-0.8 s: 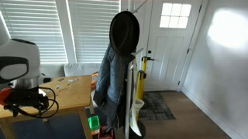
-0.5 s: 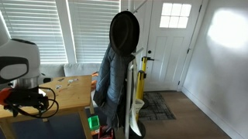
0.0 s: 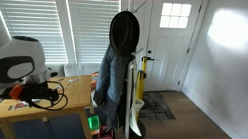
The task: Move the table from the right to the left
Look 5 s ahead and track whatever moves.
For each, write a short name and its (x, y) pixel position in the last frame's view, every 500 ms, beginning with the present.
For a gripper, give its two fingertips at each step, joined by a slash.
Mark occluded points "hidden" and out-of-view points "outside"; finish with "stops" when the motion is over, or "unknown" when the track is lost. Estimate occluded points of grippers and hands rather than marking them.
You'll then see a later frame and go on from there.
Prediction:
wooden table: (51, 100) (51, 100) (51, 100) (51, 100) (51, 100) (51, 100) (51, 100) (50, 100) (47, 101) (42, 101) (37, 101)
gripper: (53, 105)/(34, 106) (74, 87)/(60, 88) (87, 85)/(82, 86) (91, 90)/(91, 90) (92, 94)/(92, 94) (92, 95)/(92, 95) (92, 96)/(92, 96) (92, 96)/(92, 96) (86, 96)/(86, 96) (77, 97)/(77, 97) (72, 98)/(72, 98)

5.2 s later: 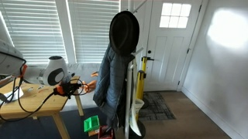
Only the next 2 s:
gripper: (70, 99)/(70, 99) (68, 99)/(68, 99) (74, 96)/(73, 96) (69, 93)/(66, 93) (61, 85)/(49, 86)

